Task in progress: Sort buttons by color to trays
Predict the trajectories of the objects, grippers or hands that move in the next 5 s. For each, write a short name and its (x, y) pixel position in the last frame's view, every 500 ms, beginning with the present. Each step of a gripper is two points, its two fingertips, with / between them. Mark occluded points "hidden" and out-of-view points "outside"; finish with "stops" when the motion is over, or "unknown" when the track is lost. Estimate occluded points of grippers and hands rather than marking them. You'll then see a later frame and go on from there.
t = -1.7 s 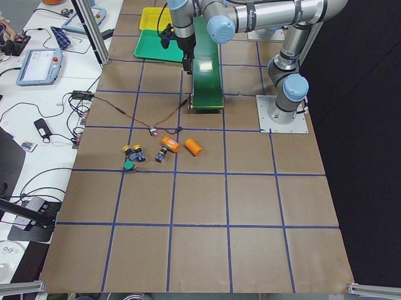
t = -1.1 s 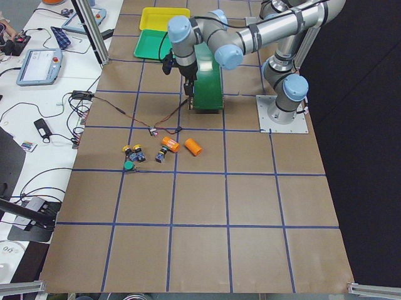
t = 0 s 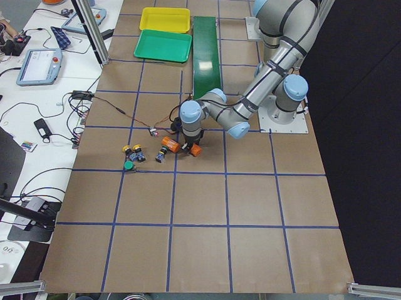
plain orange cylinder: (194, 148) (199, 127) (205, 106) (209, 95) (211, 93) (211, 90) (210, 87) (209, 85) (209, 82) (209, 80) (209, 79)
orange cylinder with white print: (170, 144) (170, 144) (170, 144) (170, 144) (170, 144) (170, 144) (170, 144) (170, 144) (169, 143) (171, 138) (183, 118)
robot's left gripper: (188, 153)/(198, 143) (195, 140)/(201, 134) (199, 106)/(206, 101) (210, 94)/(218, 90) (204, 96)/(218, 88) (187, 111)/(201, 102) (175, 140)/(188, 128) (174, 154)/(185, 141) (174, 155)/(183, 142) (173, 148)/(178, 141) (186, 126)/(193, 120)

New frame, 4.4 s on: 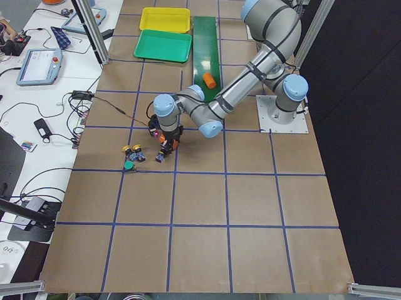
plain orange cylinder: (209, 80) (209, 79) (209, 78) hidden hidden (209, 68) (208, 66) (208, 64) (208, 62) (208, 60) (208, 58)
orange cylinder with white print: (169, 141) (181, 122) (194, 104) (206, 92) hidden hidden hidden (209, 80) (209, 78) (209, 76) (209, 74)
small green push button: (162, 154) (162, 154) (162, 154) (162, 154) (162, 154) (162, 154) (162, 154) (162, 154) (161, 152) (161, 151) (165, 140)
robot's left gripper: (172, 149)/(178, 142) (183, 131)/(190, 125) (196, 103)/(204, 99) (208, 95)/(216, 92) (199, 96)/(214, 90) (175, 117)/(193, 111) (157, 146)/(174, 139) (156, 158)/(168, 145) (160, 161)/(167, 146) (162, 160)/(168, 146) (169, 139)/(174, 127)

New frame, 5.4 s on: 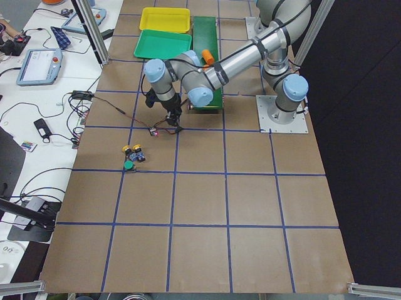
plain orange cylinder: (207, 57) (207, 55) (207, 52) (207, 50) (207, 47) (207, 45) (207, 43) (207, 41) (206, 39) (206, 38) (206, 35)
orange cylinder with white print: hidden hidden (209, 67) hidden hidden hidden hidden (206, 56) (206, 54) (206, 52) hidden
small green push button: (174, 120) (189, 107) (204, 94) hidden hidden hidden hidden (214, 75) (214, 73) (213, 71) (213, 69)
yellow push button: (139, 153) (139, 153) (139, 153) (139, 153) (139, 153) (139, 153) (139, 153) (139, 153) (139, 153) (142, 151) (156, 122)
robot's left gripper: (189, 108)/(190, 97) (209, 90)/(208, 80) (214, 89)/(213, 79) (199, 93)/(196, 80) (168, 124)/(164, 109) (143, 148)/(139, 133) (139, 160)/(134, 145) (140, 162)/(136, 147) (141, 162)/(137, 147) (146, 161)/(141, 148) (157, 141)/(154, 128)

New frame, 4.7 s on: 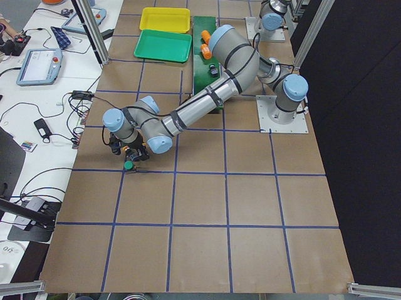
plain orange cylinder: (206, 37) (206, 35) hidden hidden hidden hidden hidden (206, 25) (206, 23) stops
orange cylinder with white print: (206, 51) hidden hidden hidden hidden hidden hidden (205, 38) (205, 36) stops
yellow push button: (143, 151) (164, 106) hidden hidden hidden hidden hidden hidden hidden (199, 72) (199, 70)
robot's left gripper: (148, 157)/(144, 145) (166, 121)/(163, 108) (190, 81)/(190, 70) (207, 86)/(206, 76) (210, 85)/(209, 75) (205, 85)/(204, 73) (188, 96)/(187, 82) (148, 127)/(148, 111) (130, 164)/(134, 147) (128, 175)/(133, 157) (131, 171)/(134, 160)
robot's right gripper: outside outside outside outside outside outside outside outside outside (212, 2)/outside (212, 5)/(226, 2)

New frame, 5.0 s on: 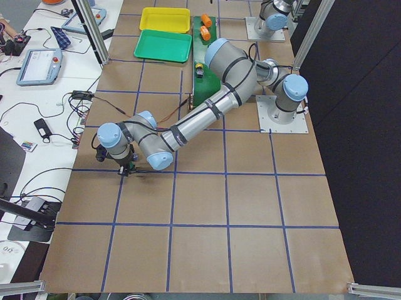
plain orange cylinder: (206, 21) (206, 19) (206, 17) (205, 15) (205, 13) (202, 13) (198, 13) (196, 12) stops
orange cylinder with white print: (205, 33) (205, 31) hidden hidden hidden hidden hidden hidden hidden (204, 17) (204, 16)
small green push button: hidden (212, 47) hidden hidden hidden hidden hidden hidden hidden (185, 27) (177, 32)
yellow push button: (199, 70) (199, 68) hidden hidden hidden hidden hidden hidden hidden (199, 51) (199, 49)
large green push button: (130, 166) (136, 155) (157, 134) (179, 111) (202, 89) (205, 83) (206, 78) (206, 74) (207, 70) stops
robot's left gripper: (130, 172)/(133, 160) (142, 150)/(143, 144) (178, 103)/(178, 97) (203, 90)/(204, 85) (206, 89)/(207, 84) (206, 82)/(206, 72) (204, 72)/(204, 58) (186, 85)/(186, 69) (153, 115)/(151, 98) (134, 149)/(128, 134) (131, 159)/(125, 144)
robot's right gripper: (212, 5)/(226, 2) (208, 11)/(222, 9) (208, 22)/(222, 19) (208, 34)/(221, 30) (207, 38)/(220, 34) (205, 39)/(218, 36) (206, 42)/(218, 38) (208, 41)/(214, 40) (198, 34)/(204, 33) (180, 32)/(186, 32) (174, 35)/(182, 35)

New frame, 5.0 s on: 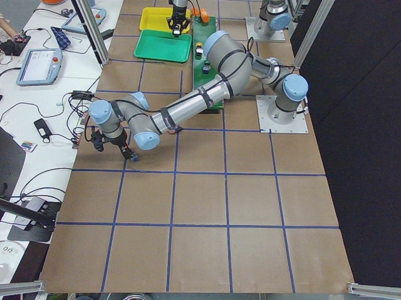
small green push button: (177, 31) (177, 43) (177, 44) (177, 44) (177, 44) (177, 44) (177, 44) hidden hidden hidden (177, 44)
yellow push button: (199, 49) (199, 47) (199, 45) (199, 43) (199, 41) (199, 39) (200, 37) hidden hidden hidden (175, 21)
large green push button: (206, 67) hidden hidden hidden hidden hidden (206, 55) (206, 53) (206, 51) hidden hidden
yellow push button: (130, 153) (130, 153) (130, 153) (130, 153) (130, 151) (131, 144) (137, 133) (162, 104) (187, 75) (198, 72) (202, 76)
robot's left gripper: (131, 158)/(125, 144) (131, 160)/(125, 146) (134, 160)/(128, 147) (134, 159)/(128, 145) (135, 160)/(128, 146) (136, 157)/(130, 145) (143, 127)/(139, 116) (168, 83)/(167, 72) (193, 73)/(194, 63) (202, 82)/(205, 72) (198, 78)/(203, 66)
robot's right gripper: (174, 35)/(181, 35) (176, 31)/(190, 30) (187, 31)/(201, 28) (193, 38)/(207, 34) (196, 42)/(209, 38) (200, 44)/(209, 41) (197, 40)/(203, 38) (190, 28)/(195, 26) (180, 21)/(185, 19) (174, 19)/(182, 17) (179, 9)/(190, 6)

